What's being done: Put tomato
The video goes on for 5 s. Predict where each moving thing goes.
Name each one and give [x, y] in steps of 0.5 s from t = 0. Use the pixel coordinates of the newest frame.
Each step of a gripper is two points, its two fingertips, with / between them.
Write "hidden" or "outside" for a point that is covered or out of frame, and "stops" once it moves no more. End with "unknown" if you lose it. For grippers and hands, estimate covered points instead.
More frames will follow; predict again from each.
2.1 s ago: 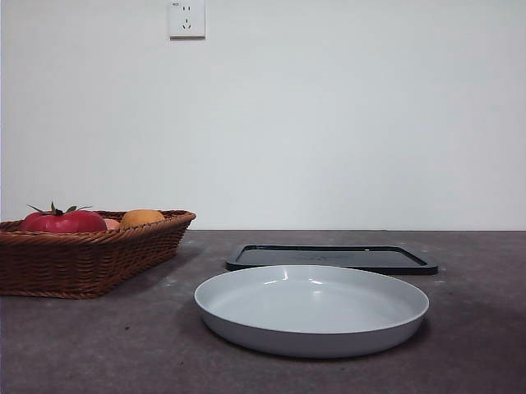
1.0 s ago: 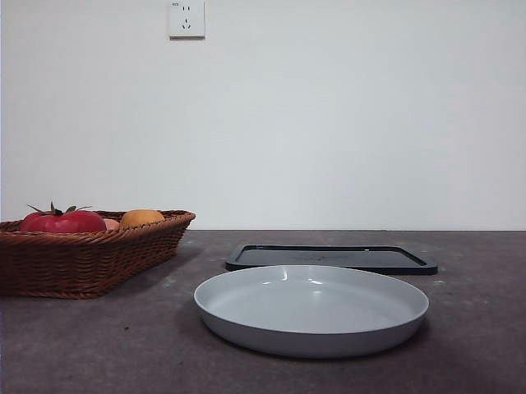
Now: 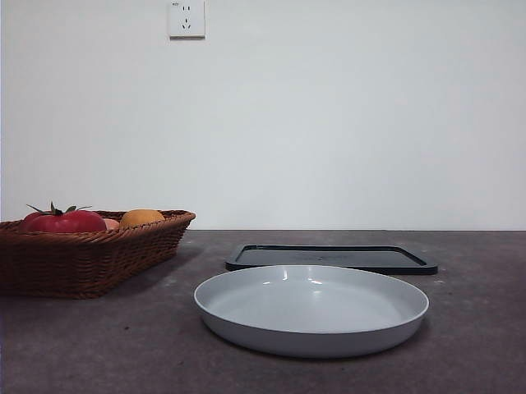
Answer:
red tomato: [63, 244] [63, 244] [63, 244] [63, 244] [63, 244] [63, 244] [63, 244] [63, 244] [63, 244] [63, 245] [63, 230]
left gripper: outside outside outside outside [59, 83]/[5, 101] [86, 161]/[31, 176] [95, 201]/[42, 208] [96, 219]/[45, 225] [99, 227]/[48, 231] [98, 229]/[51, 229] [99, 211]/[49, 212]

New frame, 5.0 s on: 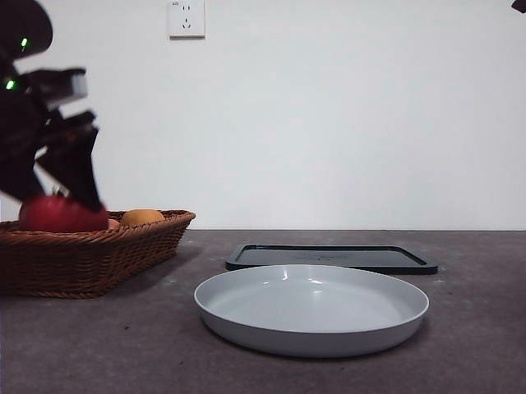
red tomato: [63, 229] [138, 117] [237, 119] [280, 215] [294, 262] [296, 269] stops
left gripper: [99, 210]/[49, 211] [166, 97]/[113, 105] [267, 89]/[206, 113] [313, 190]/[255, 198] [329, 241]/[272, 241] [336, 238]/[261, 244] [235, 68]/[177, 103] [50, 23]/[0, 45] outside outside outside
right gripper: [481, 0]/[514, 8] [481, 0]/[514, 8] [481, 0]/[514, 8] [481, 0]/[514, 8] [481, 0]/[514, 8] [481, 0]/[514, 8] [480, 0]/[514, 9] [462, 0]/[500, 34] [410, 13]/[454, 74] [285, 135]/[340, 170] [257, 224]/[318, 234]

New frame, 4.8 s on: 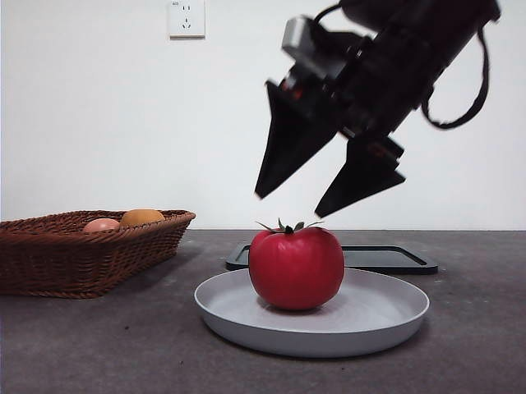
red tomato: [296, 269] [296, 268] [287, 218] [309, 182] [320, 210] [320, 233] stops
right gripper: [259, 195]/[318, 214] [254, 256]/[319, 256] [250, 207]/[310, 204] [279, 175]/[329, 173] [295, 205]/[336, 202] [294, 229]/[341, 225] [305, 147]/[356, 152] outside outside outside outside

